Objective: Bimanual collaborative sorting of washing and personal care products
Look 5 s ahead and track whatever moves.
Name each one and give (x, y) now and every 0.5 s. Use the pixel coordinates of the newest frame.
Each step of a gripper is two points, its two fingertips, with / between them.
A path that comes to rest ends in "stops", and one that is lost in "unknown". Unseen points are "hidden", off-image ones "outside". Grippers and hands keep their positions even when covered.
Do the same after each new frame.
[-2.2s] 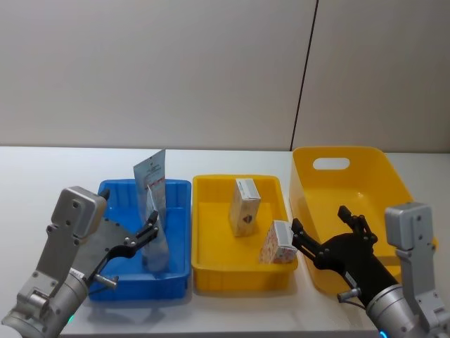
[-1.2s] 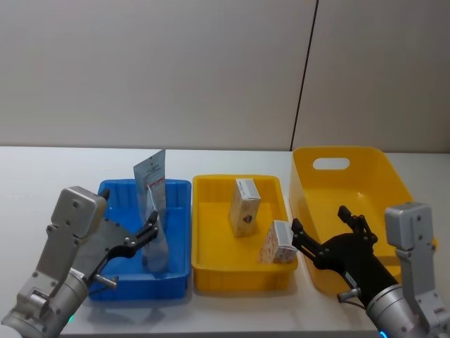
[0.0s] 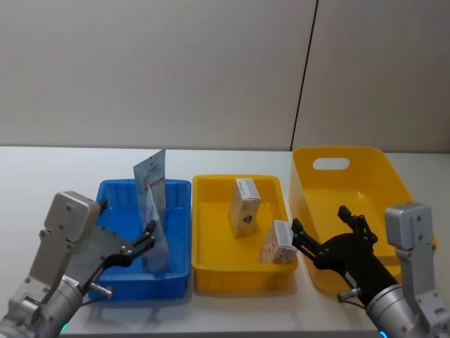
light blue pouch with red round logo: (155, 234) (155, 234) (155, 234) (155, 234) (155, 234) (158, 233) (158, 231) (155, 220) (151, 207) (146, 193) (176, 198)
robot's left gripper: (106, 202)/(151, 225) (112, 231)/(155, 253) (132, 242)/(173, 263) (139, 234)/(179, 252) (142, 222)/(181, 238) (150, 220)/(180, 232) (153, 220)/(178, 230) (149, 210)/(171, 219) (131, 186)/(150, 193) (146, 172)/(162, 180) (180, 178)/(193, 186)

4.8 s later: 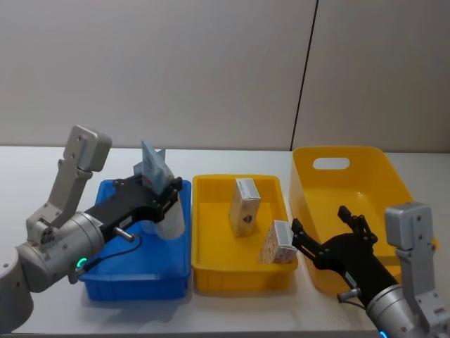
light blue pouch with red round logo: (164, 194) (195, 204) (221, 220) (225, 223) (229, 226) (233, 228) (233, 228) (233, 228) (231, 227) (229, 225) (238, 218)
robot's left gripper: (166, 174)/(180, 182) (199, 186)/(211, 195) (228, 204)/(237, 214) (237, 211)/(246, 221) (240, 213)/(248, 223) (241, 213)/(249, 224) (241, 213)/(249, 224) (241, 214)/(249, 224) (240, 213)/(249, 224) (240, 212)/(251, 226) (236, 206)/(256, 233)
robot's right gripper: (295, 220)/(340, 207) (295, 220)/(340, 207) (287, 226)/(330, 209) (276, 249)/(314, 224) (269, 283)/(300, 248) (248, 279)/(281, 245) (224, 272)/(258, 240) (206, 262)/(242, 232) (204, 252)/(229, 233) (203, 250)/(227, 232) (217, 244)/(241, 227)

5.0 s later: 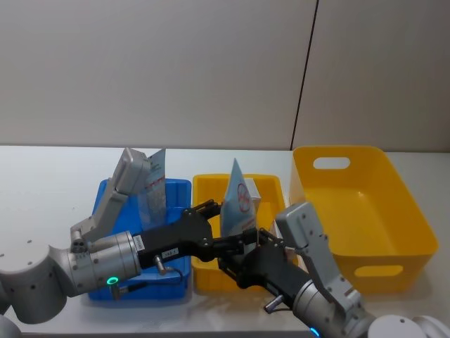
light blue pouch with red round logo: (238, 218) (279, 197) (320, 185) (361, 173) (385, 168) (385, 175) (395, 216) (398, 235) (398, 239) stops
robot's left gripper: (236, 206)/(256, 233) (234, 205)/(256, 235) (234, 205)/(256, 235) (234, 205)/(256, 235) (234, 205)/(256, 235) (234, 205)/(256, 235) (234, 205)/(256, 235) (234, 205)/(256, 235) (234, 205)/(256, 235) (230, 205)/(254, 235) (209, 207)/(238, 235)
robot's right gripper: (217, 244)/(241, 227) (257, 217)/(283, 204) (308, 181)/(336, 172) (355, 174)/(385, 170) (367, 189)/(397, 185) (368, 194)/(397, 190) (360, 197)/(406, 191) (360, 197)/(406, 191) (361, 173)/(408, 169) (368, 128)/(419, 127) (366, 117)/(417, 117)

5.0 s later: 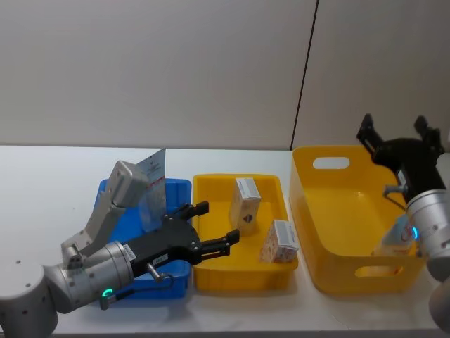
robot's left gripper: (209, 207)/(238, 235) (184, 205)/(218, 232) (157, 201)/(195, 227) (127, 195)/(169, 219) (109, 192)/(154, 214) stops
robot's right gripper: (366, 117)/(417, 117) (321, 176)/(369, 168) (295, 220)/(340, 206) (295, 220)/(340, 207) (292, 222)/(337, 210) (280, 229)/(324, 219) (274, 242)/(318, 232) (264, 249)/(307, 238) (260, 251)/(302, 239) (260, 254)/(302, 243) (259, 255)/(301, 244)

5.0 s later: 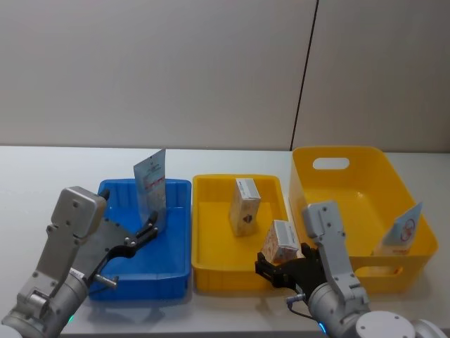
pink patterned carton: (278, 246) (278, 246) (277, 246) (273, 246) (271, 233) (267, 188) (295, 123) (348, 118) (373, 149) (363, 181) (354, 214)
robot's right gripper: (259, 255)/(301, 244) (260, 251)/(302, 241) (258, 245)/(296, 237) (267, 242)/(285, 238) (267, 230)/(279, 227) (262, 176)/(276, 175) (302, 111)/(316, 113) (354, 107)/(369, 110) (373, 138)/(389, 139) (365, 152)/(383, 153) (352, 157)/(393, 158)

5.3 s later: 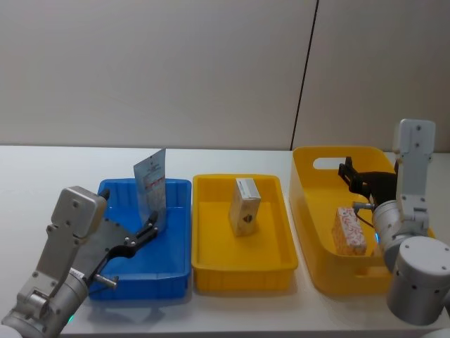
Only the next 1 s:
robot's right gripper: (349, 158)/(396, 159) (347, 145)/(395, 148) (337, 157)/(385, 157)

